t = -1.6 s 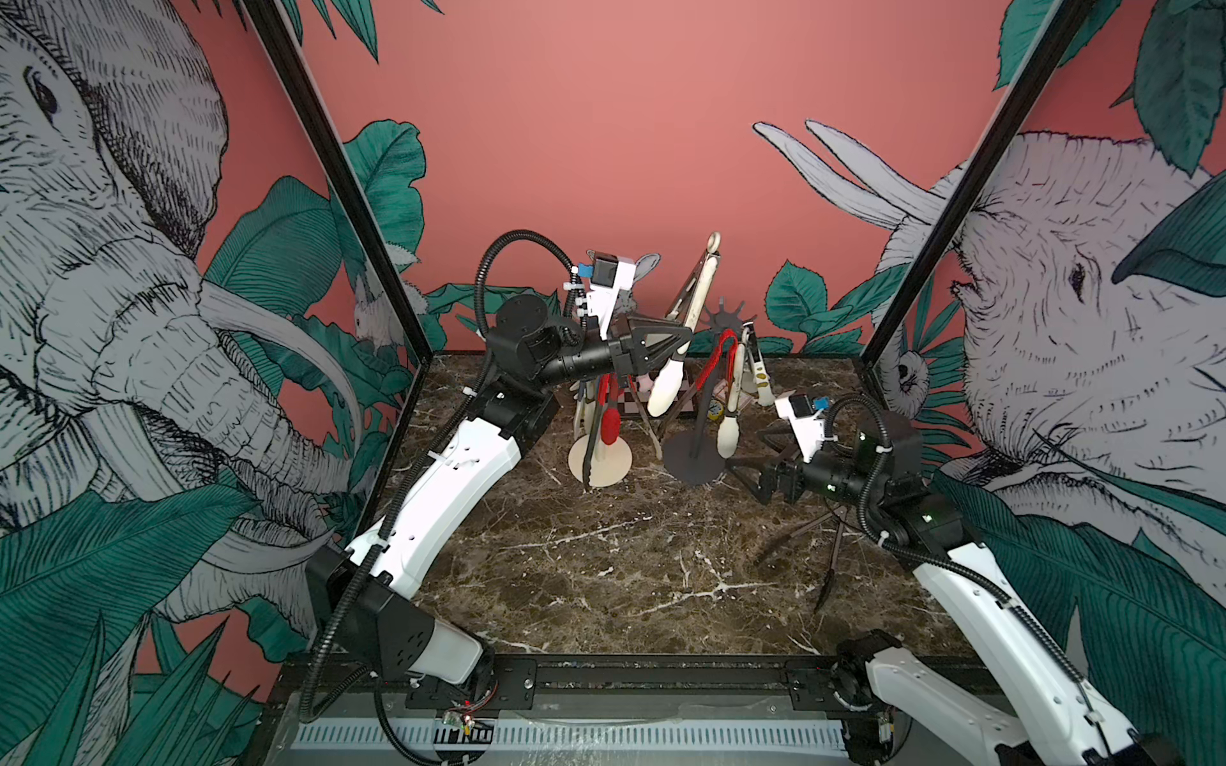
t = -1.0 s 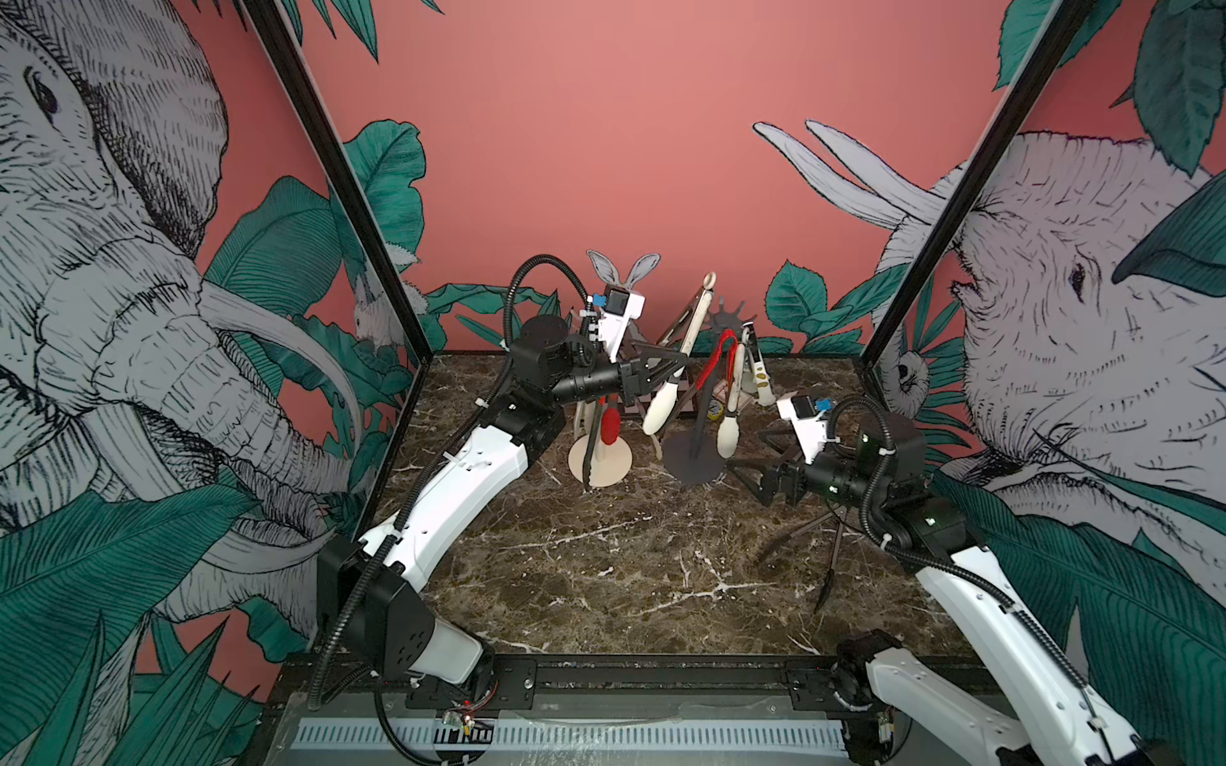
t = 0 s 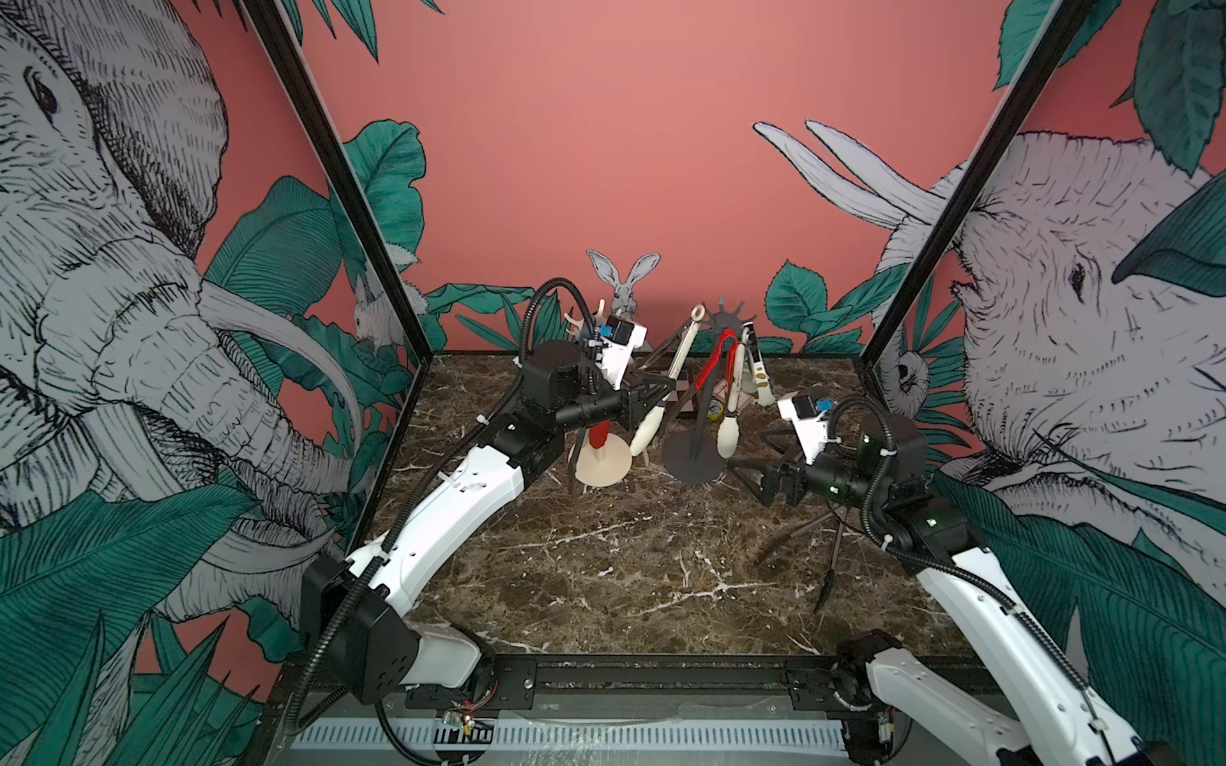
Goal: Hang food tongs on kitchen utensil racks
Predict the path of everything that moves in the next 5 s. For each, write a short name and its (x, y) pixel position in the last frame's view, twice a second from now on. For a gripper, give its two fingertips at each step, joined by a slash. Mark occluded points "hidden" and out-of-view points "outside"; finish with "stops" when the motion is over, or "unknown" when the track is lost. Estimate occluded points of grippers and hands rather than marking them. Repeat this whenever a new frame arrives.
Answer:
left gripper: (674, 383)/(670, 393) (676, 385)/(672, 394) (677, 388)/(673, 396) (679, 388)/(675, 398) (680, 385)/(675, 398) (682, 383)/(676, 398) (684, 384)/(678, 403) (686, 386)/(679, 407) (688, 387)/(680, 412) (663, 377)/(673, 407) (638, 366)/(665, 403)
right gripper: (760, 435)/(728, 465) (760, 435)/(728, 465) (760, 436)/(728, 466) (761, 439)/(729, 468) (763, 441)/(731, 471) (764, 442)/(734, 473) (764, 447)/(737, 472) (763, 451)/(740, 472) (762, 456)/(743, 471) (779, 478)/(773, 499) (795, 500)/(802, 527)

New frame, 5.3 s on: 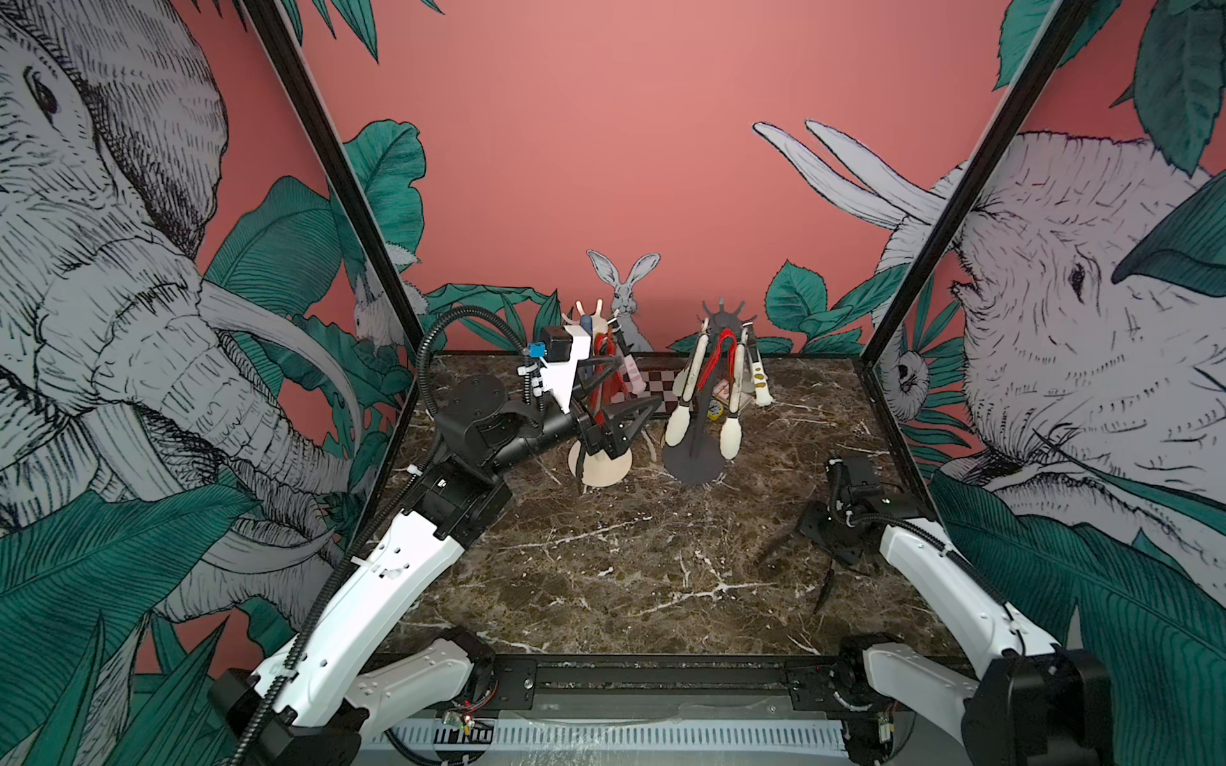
black tongs: (812, 544) (812, 544) (812, 544) (812, 543) (813, 537) (815, 533) (818, 529) (821, 522) (823, 515) (825, 508) (829, 500)
left gripper: (623, 360)/(661, 400) (610, 363)/(649, 408) (594, 370)/(634, 417) (562, 393)/(611, 432) (539, 426)/(590, 449) (542, 452)/(581, 464) (550, 465)/(579, 471) (558, 470)/(580, 474) (563, 471)/(582, 474) stops
right gripper: (805, 513)/(820, 544) (798, 517)/(831, 546) (797, 519)/(836, 545) (796, 516)/(836, 537) (802, 513)/(829, 525) (806, 510)/(824, 519) (807, 504)/(824, 512) (808, 496)/(825, 503) (808, 488)/(826, 495) (808, 480)/(826, 486) (809, 474)/(827, 479)

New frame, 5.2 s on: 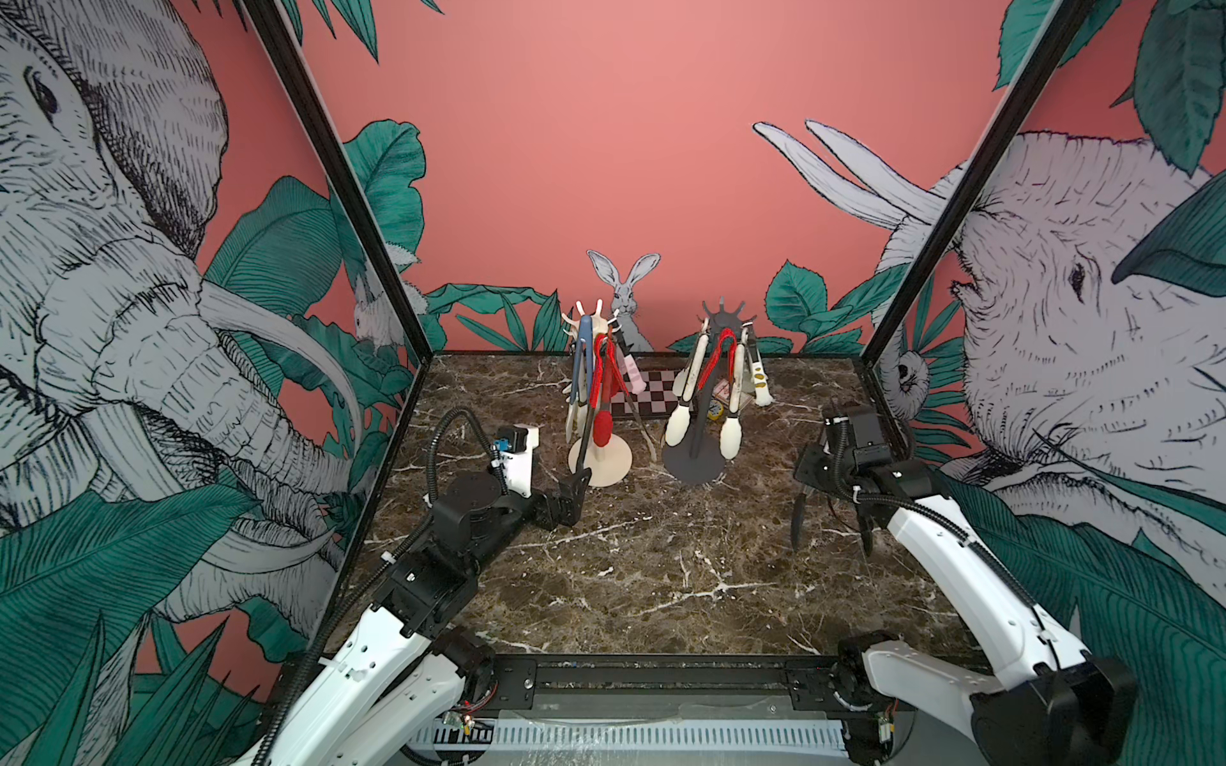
black tongs: (831, 496) (833, 488) (835, 482) (833, 475) (828, 472) (820, 468) (793, 461) (763, 453) (732, 445) (707, 430) (693, 419)
right gripper: (810, 471)/(828, 477) (809, 463)/(826, 469) (812, 461)/(827, 465) (810, 460)/(826, 463) (808, 462)/(823, 464) (802, 463)/(817, 465) (778, 460)/(793, 462) (749, 458)/(764, 460) (720, 455)/(736, 457) (694, 450)/(710, 452) (680, 445)/(695, 446)

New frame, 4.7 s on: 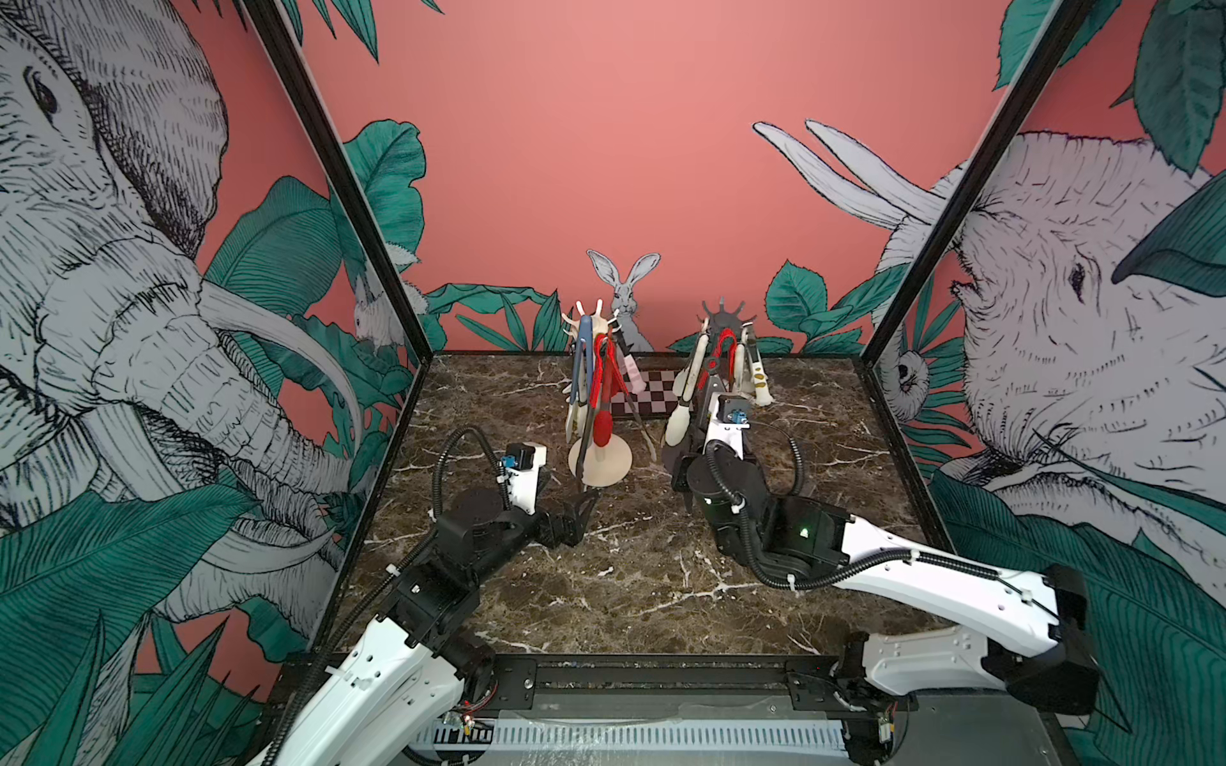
black tongs: (699, 425) (690, 416) (688, 407) (688, 402) (691, 400) (694, 399) (697, 396) (699, 393) stops
right gripper: (686, 448)/(701, 450) (677, 443)/(692, 445) (672, 434)/(688, 436) (673, 428)/(688, 430) (677, 425)/(692, 427) (681, 422)/(696, 424) (683, 418)/(699, 420) (686, 414)/(701, 416) (687, 409)/(703, 411) stops

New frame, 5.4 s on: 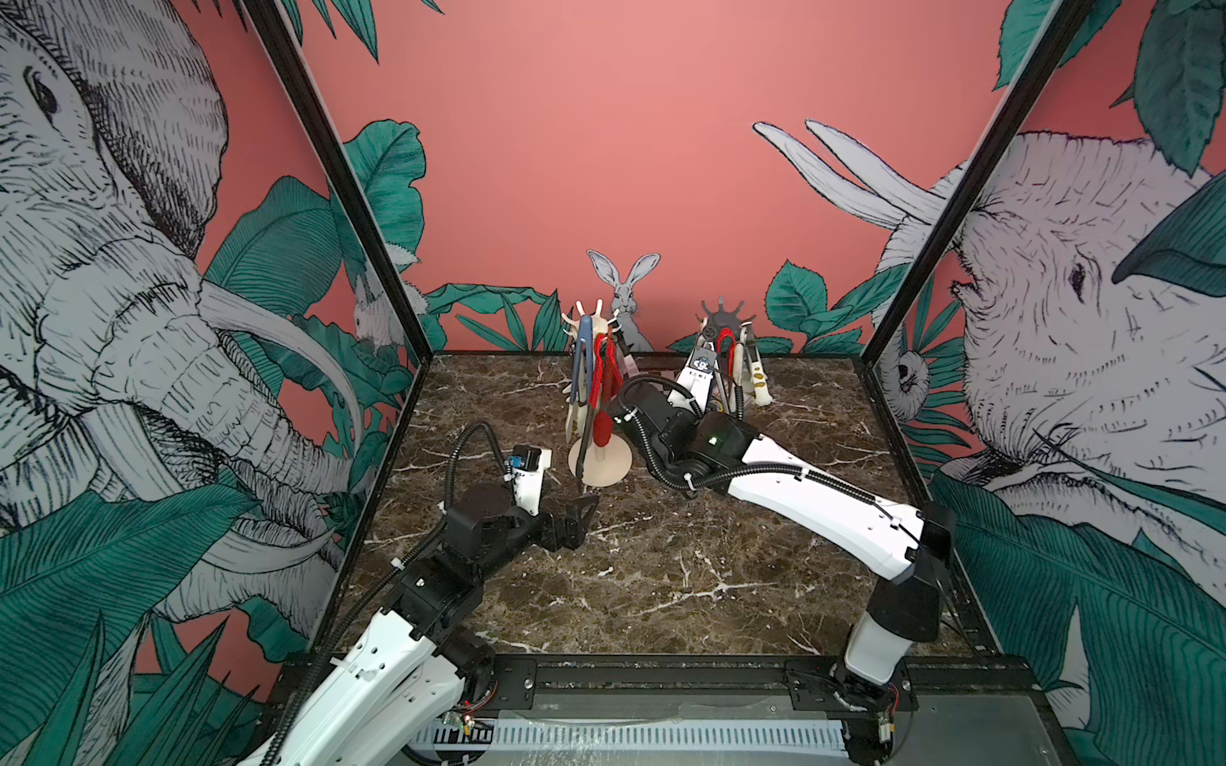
left gripper: (584, 498)/(598, 500) (585, 498)/(598, 500) (586, 498)/(600, 500) (582, 494)/(597, 494) (564, 478)/(578, 479) (541, 457)/(551, 462) (527, 452)/(537, 461) (514, 457)/(524, 474) (506, 467)/(515, 486) (513, 471)/(523, 490) (521, 473)/(529, 490)
right gripper: (688, 396)/(703, 398) (687, 397)/(703, 399) (678, 398)/(703, 402) (658, 409)/(687, 414) (642, 429)/(667, 439) (681, 454)/(702, 464) (755, 463)/(773, 473) (800, 447)/(811, 463) (806, 446)/(814, 463) (801, 465)/(808, 483) (795, 475)/(803, 492)

